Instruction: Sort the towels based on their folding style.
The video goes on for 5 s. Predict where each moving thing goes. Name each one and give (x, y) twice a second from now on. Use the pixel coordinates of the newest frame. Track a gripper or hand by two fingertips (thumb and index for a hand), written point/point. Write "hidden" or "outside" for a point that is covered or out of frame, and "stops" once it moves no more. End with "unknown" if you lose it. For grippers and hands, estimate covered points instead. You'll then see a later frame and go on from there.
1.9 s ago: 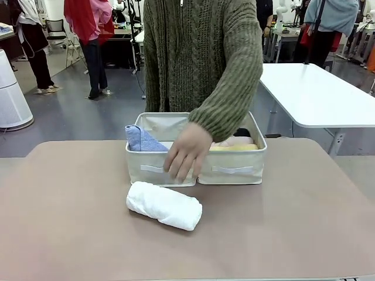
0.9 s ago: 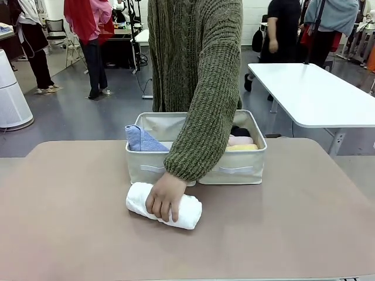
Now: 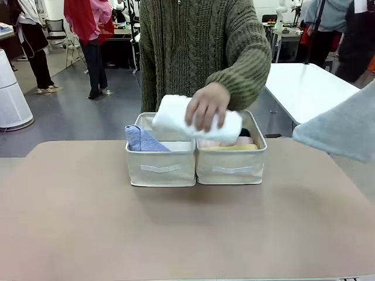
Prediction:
white rolled towel: (197, 119) (211, 121) (225, 122) (232, 129) (231, 144) (231, 153) (230, 159) stops
teal triangle-folded towel: (350, 128) (358, 133) (367, 139) (371, 141) (367, 135) (342, 125) (340, 124) (340, 124) (340, 124) (330, 122) (280, 115)
hand on the left: outside outside outside (210, 109)/(212, 113) (211, 111)/(216, 115) (211, 112)/(216, 115) (212, 112)/(217, 115) (211, 111)/(216, 115) (204, 109)/(208, 113) (179, 104)/(182, 109) outside
hand on the right: (195, 109)/(188, 125) (210, 110)/(203, 124) (225, 112)/(219, 124) (233, 120)/(228, 131) (228, 136)/(227, 150) (226, 142)/(226, 155) (223, 146)/(227, 160) (222, 145)/(227, 157) (239, 125)/(242, 136) (270, 98)/(274, 104) outside
robot's right gripper: outside outside outside outside outside outside outside/(372, 96) outside/(373, 96) outside/(373, 96) (369, 89)/(366, 92) (264, 58)/(263, 61)

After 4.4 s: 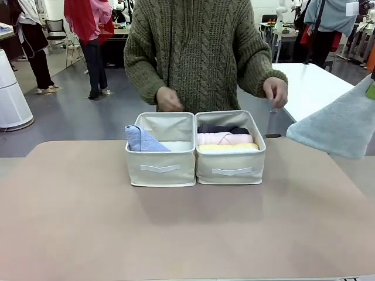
teal triangle-folded towel: (340, 124) (290, 116) (240, 109) (199, 104) (186, 100) (173, 103) (171, 113) (172, 125) (174, 132) (175, 136) (176, 137)
hand on the right: (270, 98)/(274, 104) outside outside outside (255, 143)/(258, 152) (258, 144)/(261, 153) (259, 144)/(262, 153) (259, 144)/(262, 153) outside outside outside
robot's right gripper: outside/(372, 95) (288, 59)/(287, 62) (220, 78)/(218, 80) (217, 80)/(216, 82) (209, 78)/(208, 81) (188, 79)/(187, 81) (186, 92)/(185, 94) (187, 105)/(187, 107) (186, 112)/(186, 115) (185, 120)/(185, 122) (184, 124)/(185, 128)

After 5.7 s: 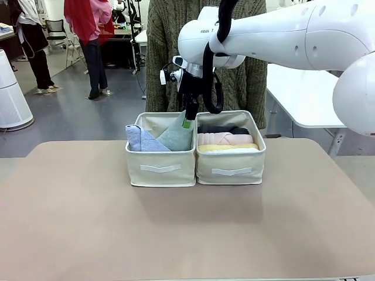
robot's right gripper: (184, 116)/(186, 127) (184, 114)/(186, 126) (186, 96)/(187, 109) (197, 89)/(199, 103) (257, 92)/(257, 110) (279, 102)/(278, 120) (276, 99)/(275, 117) (277, 99)/(276, 117) (293, 74)/(295, 90) outside outside

